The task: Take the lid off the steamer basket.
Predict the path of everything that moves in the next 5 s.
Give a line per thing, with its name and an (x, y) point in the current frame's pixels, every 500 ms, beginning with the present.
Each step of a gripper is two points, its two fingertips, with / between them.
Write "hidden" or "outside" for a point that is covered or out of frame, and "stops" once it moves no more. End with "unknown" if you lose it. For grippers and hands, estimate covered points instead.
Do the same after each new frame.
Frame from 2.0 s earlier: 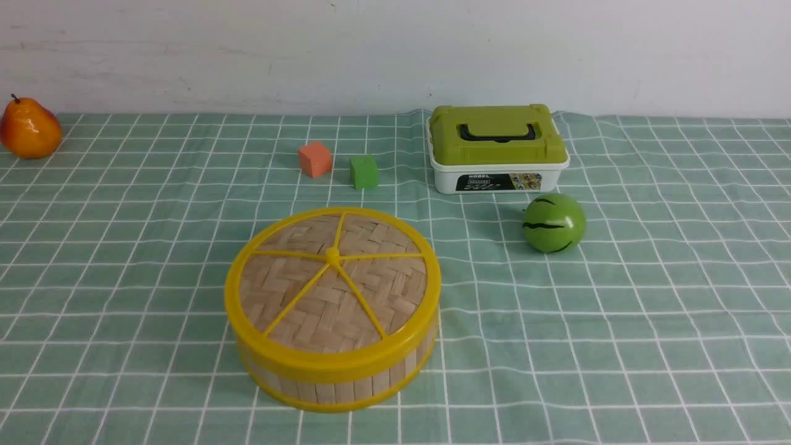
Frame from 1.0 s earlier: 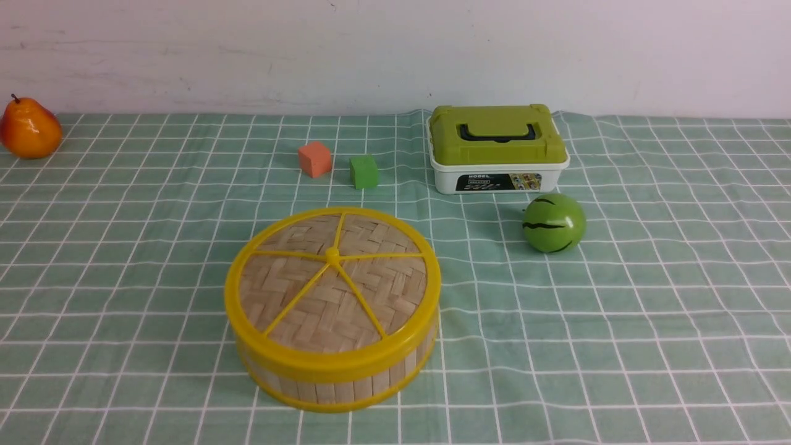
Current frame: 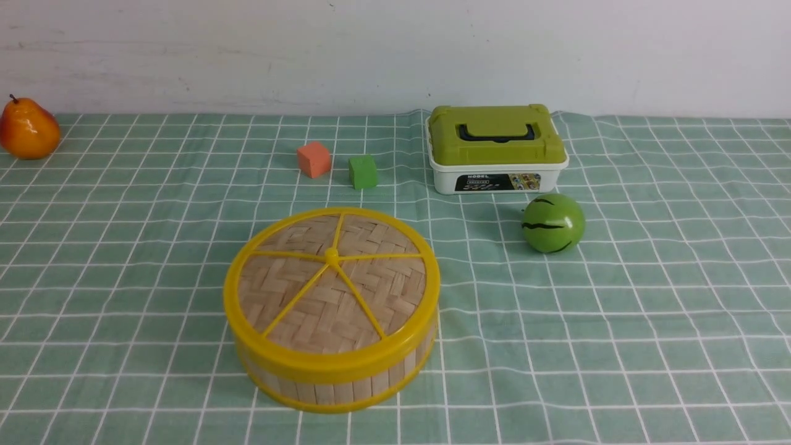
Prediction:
woven steamer lid with yellow rim: (332, 293) (332, 293) (332, 293) (332, 293) (332, 293) (332, 293) (332, 293) (332, 293) (377, 156) (480, 216) (598, 326)
robot's right gripper: outside outside outside outside (493, 209)/(497, 206) (290, 242)/(323, 218) (297, 262)/(326, 243) (309, 262)/(317, 257) (330, 126)/(339, 121) (611, 213)/(621, 208) (595, 290)/(604, 289)

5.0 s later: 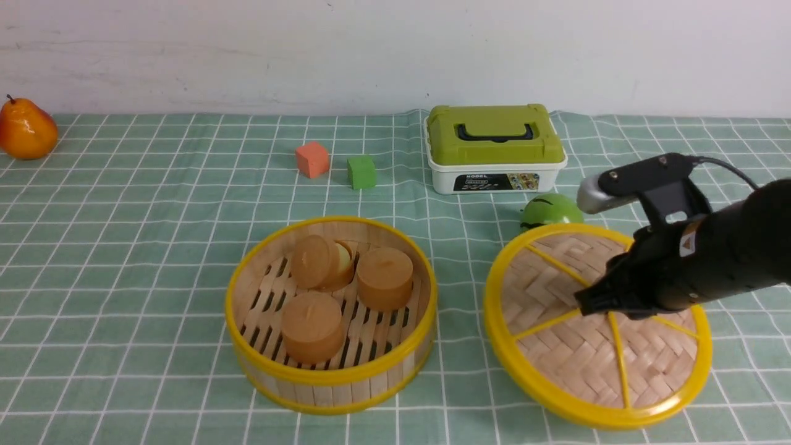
woven steamer lid with yellow rim: (598, 326) (586, 356) stops
robot's right gripper: (595, 290)/(604, 289) (567, 308)/(602, 305) (756, 204)/(782, 205) outside outside outside outside stops

